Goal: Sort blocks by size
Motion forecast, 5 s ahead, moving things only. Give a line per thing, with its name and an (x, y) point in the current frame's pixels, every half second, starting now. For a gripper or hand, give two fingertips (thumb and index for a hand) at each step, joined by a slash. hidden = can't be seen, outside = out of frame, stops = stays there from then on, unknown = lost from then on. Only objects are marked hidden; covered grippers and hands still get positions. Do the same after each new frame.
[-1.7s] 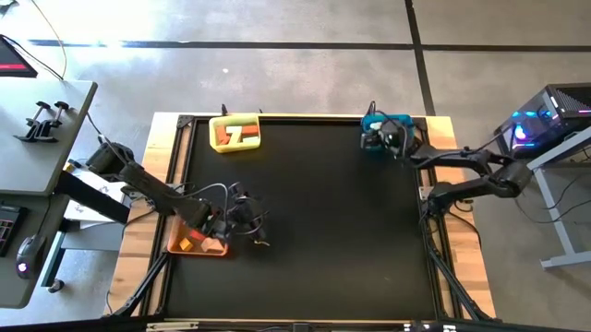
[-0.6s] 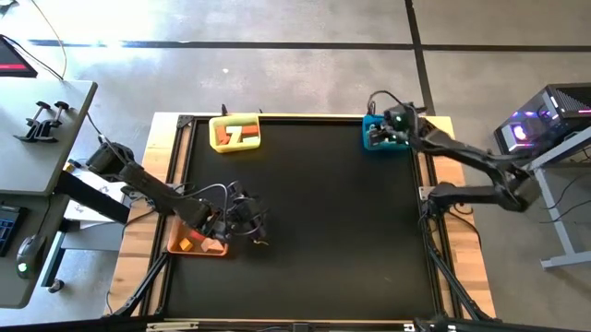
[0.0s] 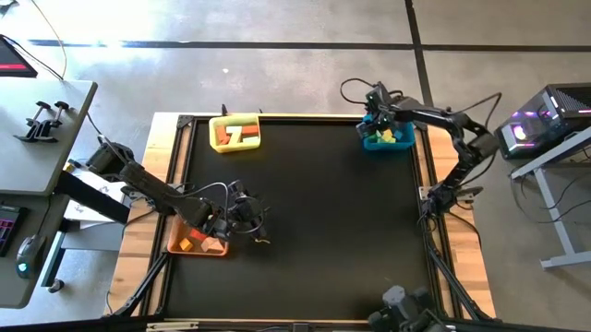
pale green rectangular block: hidden hidden hidden hidden hidden (301, 188) (294, 193) (284, 183) (250, 138) (241, 131) (246, 128)
left gripper: (254, 231)/(260, 222) (254, 231)/(260, 222) (254, 231)/(260, 222) (265, 225)/(270, 214) (284, 215)/(287, 200) (295, 211)/(295, 192) (293, 209)/(292, 190) (284, 189)/(281, 181) (253, 142)/(248, 134) (246, 140)/(237, 134) (247, 160)/(242, 154)
right gripper: (369, 134)/(368, 126) (370, 133)/(369, 126) (370, 132)/(370, 125) (353, 147)/(353, 140) (323, 173)/(323, 167) (298, 193)/(298, 187) (292, 198)/(292, 191) (294, 199)/(293, 191) (307, 201)/(307, 190) (325, 204)/(325, 193) (357, 200)/(358, 191)

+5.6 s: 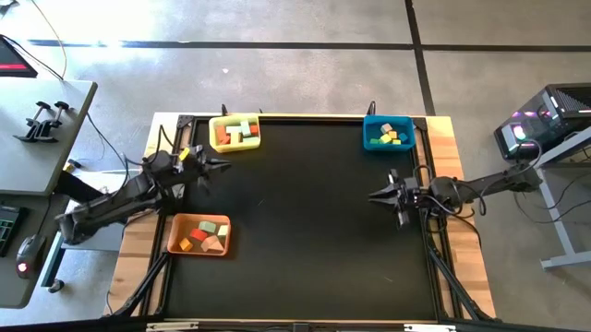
left gripper: (232, 165)/(231, 162) (227, 164)/(226, 162) (230, 181)/(229, 178) (231, 187)/(230, 185) (231, 193)/(231, 192) (231, 197)/(231, 195) (232, 190)/(231, 188) stops
human hand: outside outside outside outside outside outside outside outside outside (31, 288)/(18, 282) (40, 265)/(19, 244)

